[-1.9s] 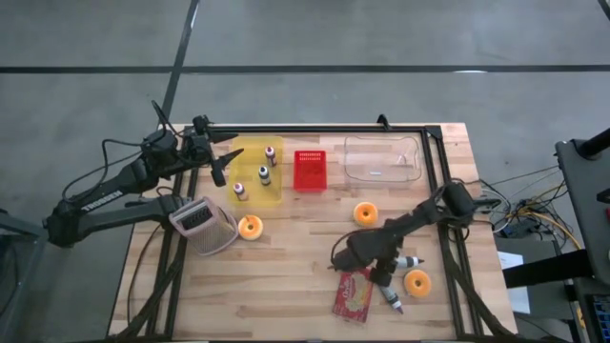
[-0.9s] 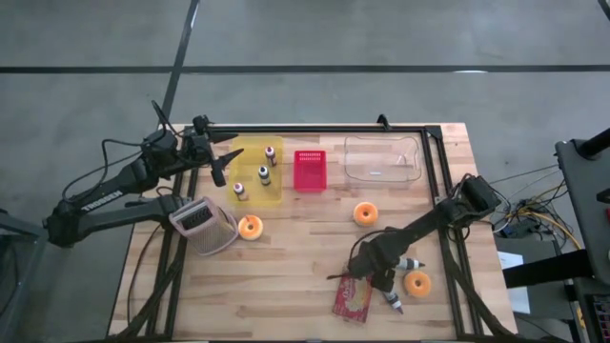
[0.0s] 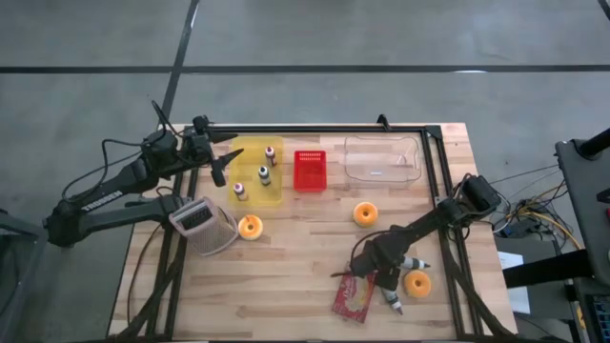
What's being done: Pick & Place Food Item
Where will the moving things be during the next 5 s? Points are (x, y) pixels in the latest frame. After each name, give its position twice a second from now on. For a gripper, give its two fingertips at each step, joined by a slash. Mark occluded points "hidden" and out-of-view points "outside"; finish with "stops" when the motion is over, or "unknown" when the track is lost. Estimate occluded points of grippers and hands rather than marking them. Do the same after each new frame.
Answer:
dark food coloring bottle with white cap: (409, 263) (409, 263) hidden hidden (366, 207) (364, 190) (344, 192) (316, 199) (310, 187) (316, 172) (306, 158)
robot's right gripper: (395, 268)/(398, 257) (394, 271)/(397, 259) (395, 269)/(397, 260) (392, 259)/(395, 251) (359, 215)/(365, 208) (359, 177)/(368, 173) (336, 201)/(341, 193) (309, 217)/(311, 207) (304, 187)/(307, 177) (322, 185)/(323, 174) (307, 163)/(308, 153)

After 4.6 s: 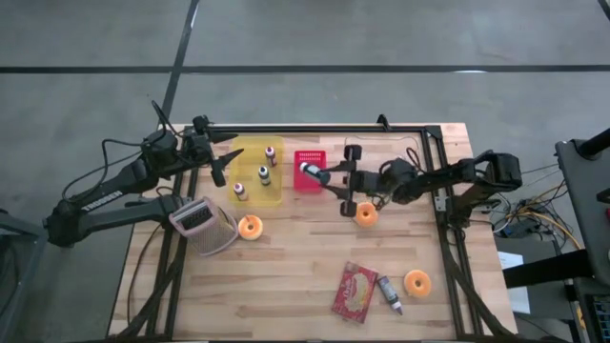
dark food coloring bottle with white cap: (315, 172) (304, 155) (298, 152) stops
robot's left gripper: (238, 135)/(244, 149) (239, 135)/(244, 149) (239, 135)/(244, 149) (248, 138)/(252, 152) (266, 145)/(268, 160) (271, 141)/(272, 156) (280, 143)/(280, 158) (288, 144)/(287, 159) (288, 146)/(287, 161) (291, 148)/(290, 163) (293, 147)/(292, 161)
robot's right gripper: (319, 180)/(321, 169) (307, 164)/(308, 153) stops

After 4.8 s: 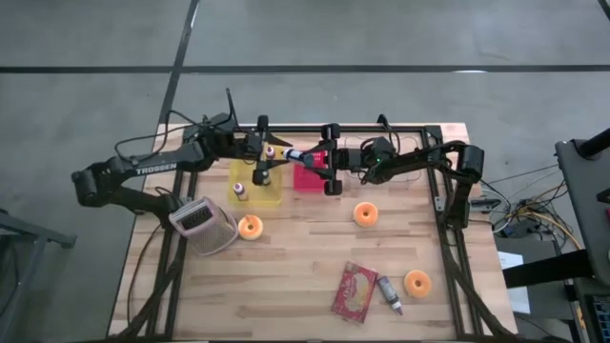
dark food coloring bottle with white cap: (297, 156) (297, 156) (297, 156) (297, 156) (297, 156) (296, 155) (296, 155) (296, 155) (293, 153) (277, 143) (260, 131)
robot's left gripper: (293, 146)/(292, 161) (293, 147)/(292, 161) (293, 149)/(292, 160) (293, 150)/(292, 159) (293, 150)/(292, 159) (293, 150)/(292, 159) (293, 149)/(292, 159) (293, 150)/(292, 159) (292, 150)/(291, 159) (270, 139)/(272, 147) (238, 130)/(242, 137)

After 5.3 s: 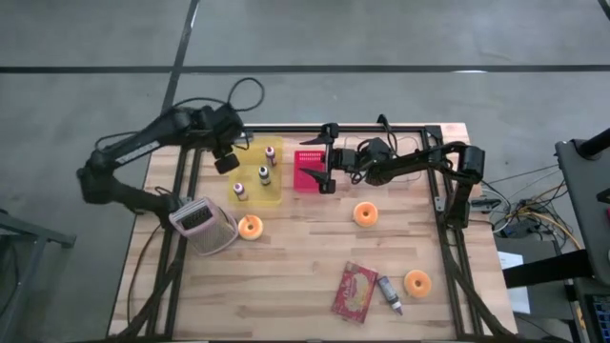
robot's left gripper: (222, 136)/(226, 144) (234, 129)/(235, 137) (232, 132)/(233, 139) (234, 138)/(235, 145) (236, 143)/(237, 150) (233, 148)/(234, 155) (231, 149)/(232, 156) (234, 145)/(235, 152) stops

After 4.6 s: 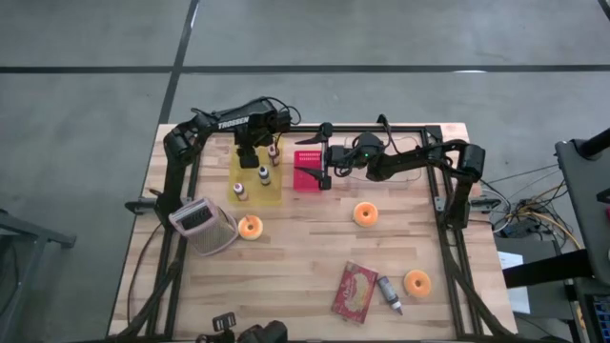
robot's left gripper: (235, 144)/(237, 152) (235, 142)/(236, 151) (238, 129)/(240, 139) (262, 113)/(267, 122) (280, 102)/(285, 112) (267, 120)/(272, 130) (266, 121)/(271, 132) (266, 125)/(270, 136) (266, 126)/(270, 136) stops
robot's right gripper: (295, 166)/(296, 144) (295, 166)/(296, 144) (295, 166)/(296, 144) (295, 166)/(296, 144) (295, 166)/(296, 144) (295, 166)/(296, 144) (295, 166)/(296, 144) (295, 166)/(296, 144) (295, 165)/(296, 143) (293, 172)/(291, 152) (282, 172)/(287, 157)

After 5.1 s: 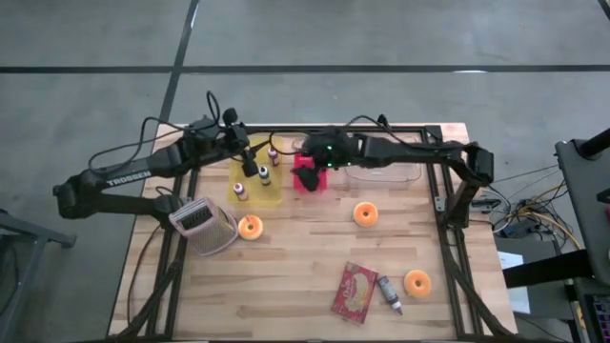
robot's right gripper: (292, 171)/(300, 157) (353, 197)/(371, 189) (360, 248)/(380, 238) (376, 283)/(397, 275) (379, 295)/(399, 287) (375, 297)/(395, 288) (380, 293)/(397, 287) (377, 297)/(393, 291) (374, 297)/(390, 291) (375, 297)/(386, 293) (379, 295)/(386, 292)

